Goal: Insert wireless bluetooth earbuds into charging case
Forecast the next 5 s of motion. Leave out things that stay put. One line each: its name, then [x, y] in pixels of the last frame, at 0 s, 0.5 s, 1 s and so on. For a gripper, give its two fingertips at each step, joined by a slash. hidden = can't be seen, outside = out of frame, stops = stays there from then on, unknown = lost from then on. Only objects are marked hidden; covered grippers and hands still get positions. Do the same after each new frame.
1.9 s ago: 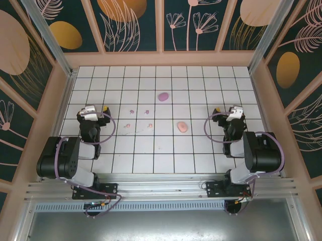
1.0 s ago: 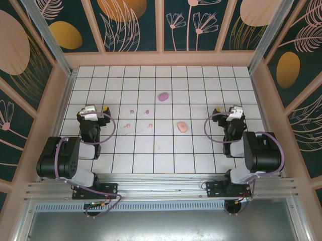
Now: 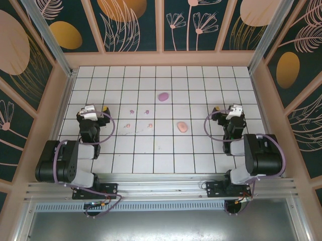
pink charging case: [182, 127] [182, 127] [182, 127] [182, 127] hidden hidden [167, 114] [162, 121] [160, 126] [160, 127] [156, 126]
robot's left gripper: [85, 110]/[103, 107] [80, 101]/[97, 95] [116, 120]/[125, 119] [135, 124]/[146, 124] [138, 120]/[150, 121] [138, 118]/[149, 122] [142, 115]/[150, 128] [150, 120]/[154, 133] [156, 119]/[158, 131] [158, 125]/[158, 132] [157, 127]/[158, 130]
robot's right gripper: [218, 107]/[235, 109] [211, 97]/[229, 101] [180, 133]/[196, 131] [177, 134]/[191, 130] [177, 133]/[187, 130] [177, 132]/[182, 130] [168, 121]/[172, 117] [164, 126]/[166, 120] [162, 131]/[163, 125] [161, 133]/[163, 127] [160, 129]/[164, 116]

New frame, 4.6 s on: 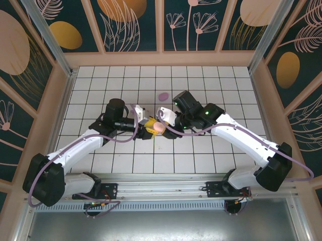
pink charging case: [160, 127] [155, 126] [150, 125] [150, 125] [150, 124] [150, 123] [149, 122] [149, 121] [148, 120] [143, 116] [132, 112]
robot's left gripper: [158, 125]/[158, 132] [156, 129]/[157, 132] [146, 126]/[147, 129] [147, 125]/[148, 127] [147, 125]/[148, 128] [147, 124]/[148, 127] [146, 123]/[147, 126] [146, 124]/[147, 126] [146, 124]/[147, 127] [142, 120]/[143, 122] [128, 117]/[130, 119]
robot's right gripper: [162, 133]/[163, 127] [160, 128]/[164, 114] [154, 127]/[160, 114] [150, 134]/[156, 118] [151, 130]/[158, 116] [151, 128]/[159, 114] [150, 127]/[159, 114] [151, 122]/[159, 110] [153, 116]/[162, 105] [155, 115]/[164, 104] [156, 100]/[165, 101]

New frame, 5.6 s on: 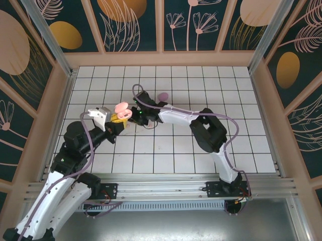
pink charging case: [123, 111] [121, 113] [120, 114] [120, 114] [120, 115] [122, 115] [132, 111] [145, 110] [156, 113] [163, 114] [162, 115]
pink earbud: [127, 126] hidden hidden hidden hidden hidden hidden hidden hidden [174, 115] hidden
robot's left gripper: [120, 117]/[123, 118] [118, 119]/[120, 121] [118, 120]/[120, 121] [117, 120]/[120, 122] [117, 121]/[120, 123] [119, 121]/[122, 123] [131, 116]/[133, 118] [149, 117]/[150, 119] [160, 119]/[161, 121] stops
robot's right gripper: [126, 119]/[131, 121] [125, 122]/[128, 123] [125, 124]/[130, 125] [125, 125]/[129, 126] [125, 125]/[128, 125] [133, 120]/[134, 120] [162, 109]/[163, 109] [196, 108]/[197, 109] [191, 111]/[192, 111] [169, 117]/[169, 116] [159, 115]/[160, 115]

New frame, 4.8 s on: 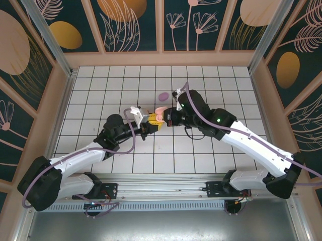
pink charging case: [163, 114] [162, 115] [162, 116] [162, 116] [161, 116] [161, 116] [160, 116] [148, 116] [133, 119] [129, 122] [128, 122]
pink earbud: hidden hidden hidden hidden hidden hidden hidden [146, 120] [131, 123] [127, 126] [126, 126]
robot's left gripper: [160, 118]/[161, 120] [159, 119]/[160, 121] [158, 119]/[160, 121] [158, 120]/[160, 122] [158, 120]/[159, 123] [157, 119]/[159, 122] [157, 119]/[158, 121] [143, 121]/[145, 123] [128, 126]/[131, 127] [125, 128]/[127, 129] [125, 128]/[127, 130]
robot's right gripper: [163, 115]/[163, 114] [159, 118]/[160, 118] [158, 118]/[159, 118] [157, 119]/[159, 119] [156, 120]/[159, 119] [155, 119]/[159, 119] [154, 119]/[159, 118] [158, 110]/[163, 109] [162, 111]/[166, 111] [152, 124]/[155, 124] [147, 124]/[150, 124]

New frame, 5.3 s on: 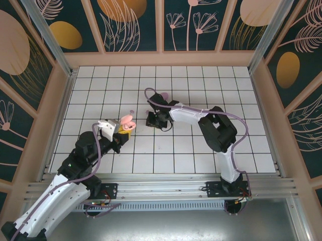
pink charging case: [128, 123] [129, 123] [129, 123] [133, 123] [141, 122] [150, 121] [156, 120] [162, 118] [168, 117] [169, 118] [170, 119]
pink earbud: [126, 127] [126, 127] [127, 127] [130, 127] [139, 126] [147, 125] [154, 123] [159, 122] [165, 120] [166, 122] [167, 122]
robot's left gripper: [125, 128]/[127, 130] [126, 129]/[128, 130] [126, 129]/[128, 131] [126, 129]/[129, 130] [133, 127]/[135, 129] [145, 126]/[147, 127] [162, 125]/[164, 126] [166, 123]/[167, 125] [165, 122]/[167, 124] [166, 123]/[168, 125] [167, 124]/[169, 126]
robot's right gripper: [148, 125]/[152, 125] [147, 126]/[151, 127] [146, 125]/[149, 126] [148, 125]/[149, 125] [156, 122]/[158, 122] [174, 116]/[176, 117] [183, 116]/[185, 116] [182, 121]/[184, 122] [180, 122]/[182, 122] [176, 121]/[178, 121] [172, 120]/[174, 120]

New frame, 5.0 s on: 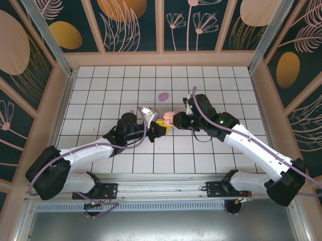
robot's right gripper: [172, 120]/[174, 120] [173, 122]/[175, 121] [174, 123]/[176, 123] [174, 124]/[176, 124] [171, 126]/[175, 124] [169, 124]/[173, 123] [169, 124]/[173, 123] [170, 124]/[173, 123] [169, 124]/[174, 123] [171, 117]/[176, 116] [173, 106]/[177, 106]

